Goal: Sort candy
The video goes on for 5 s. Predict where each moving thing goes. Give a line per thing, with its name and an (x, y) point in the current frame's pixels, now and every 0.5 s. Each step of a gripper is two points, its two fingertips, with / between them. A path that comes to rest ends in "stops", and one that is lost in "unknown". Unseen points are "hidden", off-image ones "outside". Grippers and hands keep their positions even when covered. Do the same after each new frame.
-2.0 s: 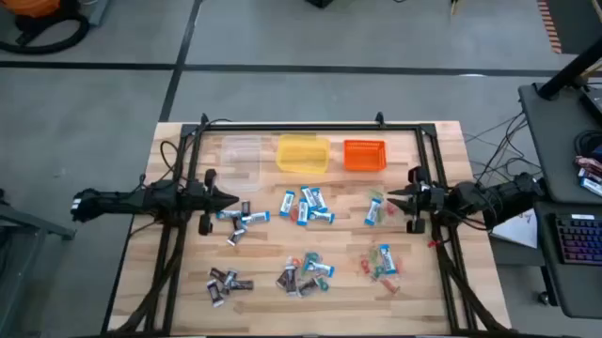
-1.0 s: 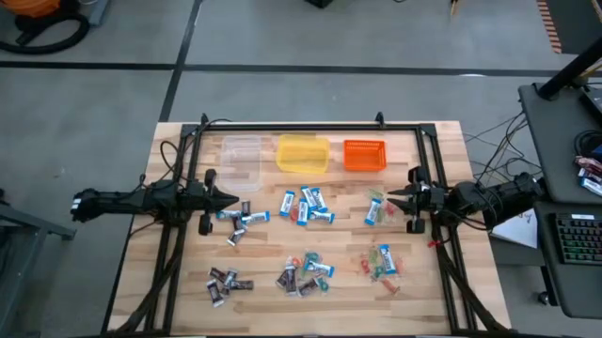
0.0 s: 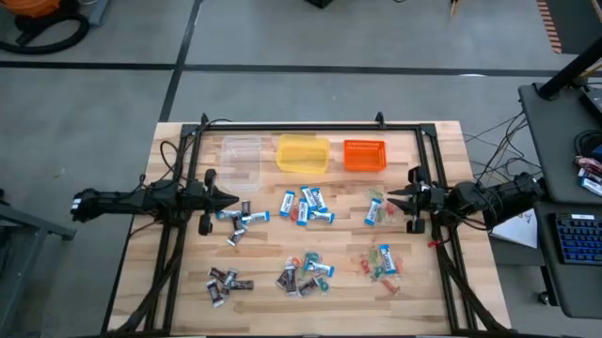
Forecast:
blue and white candy bar: (255, 218) (255, 218) (255, 218) (255, 218) (255, 218) (255, 218) (257, 221) (259, 223) (265, 227) (284, 234) (296, 238)
robot's left gripper: (239, 200)/(239, 200) (214, 177)/(214, 177) (231, 185)/(231, 185) (258, 211)/(258, 211) (260, 224)/(260, 225) (258, 213)/(260, 224) (258, 218)/(259, 225) (261, 223)/(261, 226) (269, 225)/(269, 227) (276, 225)/(276, 225) (275, 230)/(275, 230)
robot's right gripper: (383, 202)/(383, 198) (389, 175)/(390, 172) (377, 176)/(379, 173) (374, 178)/(375, 175) (370, 181)/(371, 178) (366, 184)/(368, 181) stops

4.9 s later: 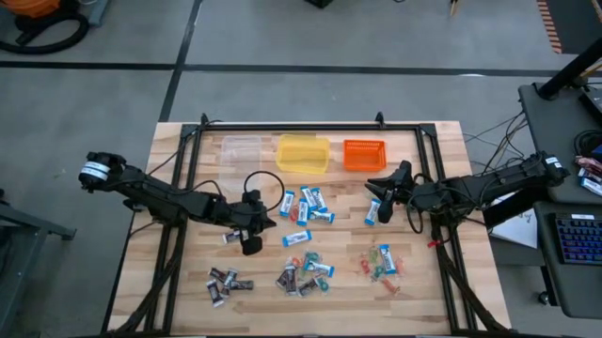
blue and white candy bar: (296, 238) (296, 238) (296, 238) (297, 237) (297, 237) (295, 239) (287, 227) (252, 182) (236, 161) (238, 168) (240, 173)
robot's left gripper: (275, 227)/(275, 227) (283, 239)/(283, 241) (292, 232)/(293, 244) (291, 233)/(293, 244) (291, 239)/(291, 241) (289, 242)/(289, 242) (288, 237)/(288, 237) (242, 171)/(242, 171) (231, 163)/(231, 163) (232, 161)/(236, 164) (254, 181)/(257, 186)

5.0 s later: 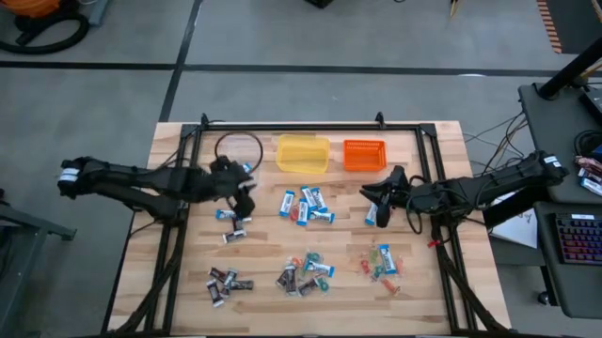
robot's left gripper: (254, 181)/(257, 186) (262, 214)/(263, 220) (264, 216)/(265, 222) stops
robot's right gripper: (359, 191)/(360, 188) (347, 200)/(348, 196) (341, 211)/(345, 200) (356, 211)/(364, 205) (366, 219)/(375, 214) (366, 219)/(375, 213) (382, 222)/(391, 217) (376, 217)/(385, 212) (379, 218)/(383, 215) (378, 216)/(378, 216) (347, 198)/(347, 198)

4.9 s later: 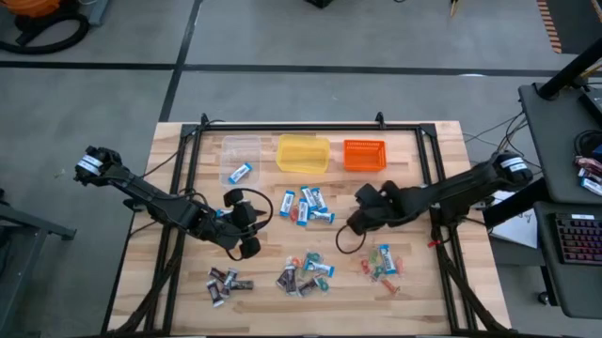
green wrapped candy: hidden (312, 166) (315, 150) (310, 158) stops
robot's left gripper: (267, 214)/(269, 220) (268, 214)/(270, 220) (268, 215)/(270, 221) (268, 215)/(270, 221) (263, 233)/(264, 238) (240, 228)/(244, 231) (233, 222)/(240, 227) (231, 220)/(242, 227) (235, 223)/(241, 227) (239, 226)/(239, 226) (242, 221)/(242, 221)
robot's right gripper: (358, 202)/(358, 202) (315, 168)/(315, 168) (317, 154)/(317, 154) (314, 156)/(319, 150) (312, 189)/(316, 181) (318, 214)/(319, 207) stops

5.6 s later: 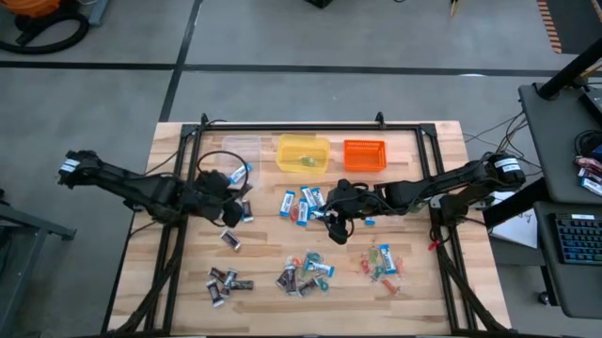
brown chocolate bar: (245, 190) (265, 185) (283, 175) (290, 150) (296, 149) (300, 151) (303, 151) (307, 152) (311, 153) hidden hidden
robot's left gripper: (241, 192)/(241, 192) (273, 200)/(273, 200) (280, 176)/(280, 176) (286, 151)/(286, 151) (294, 149)/(294, 149) (297, 155)/(297, 155) (303, 152)/(303, 152) (305, 156)/(305, 156) (304, 159)/(306, 161) (299, 175)/(303, 178) (296, 181)/(300, 183)
robot's right gripper: (318, 218)/(319, 211) (316, 218)/(317, 209) (313, 182)/(315, 174) (318, 150)/(321, 140) (309, 132)/(312, 124) (303, 147)/(305, 141) (302, 155)/(303, 150) (303, 150)/(303, 148) (306, 147)/(306, 147) (345, 145)/(345, 145) (362, 148)/(366, 144)

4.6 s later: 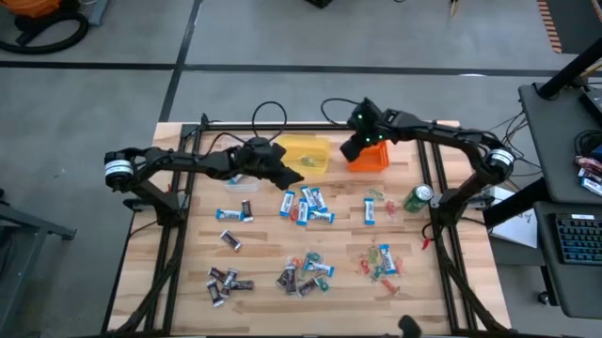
red wrapped candy: (293, 214) (293, 214) (293, 214) hidden hidden hidden hidden hidden (294, 187) (287, 148) hidden
robot's left gripper: (300, 176)/(303, 179) (297, 182)/(300, 183) (291, 201)/(293, 205) (288, 211)/(292, 216) (294, 207)/(300, 214) (291, 210)/(297, 216) (291, 211)/(295, 215) (295, 212)/(295, 212) (296, 185)/(296, 185) (285, 151)/(285, 151) (286, 148)/(288, 151)
robot's right gripper: (352, 142)/(352, 142) (361, 148)/(367, 143) (347, 175)/(351, 167) (351, 204)/(356, 195) (347, 204)/(352, 196) (347, 205)/(352, 196) (347, 205)/(352, 196) (347, 205)/(352, 196) (347, 200)/(352, 191) stops

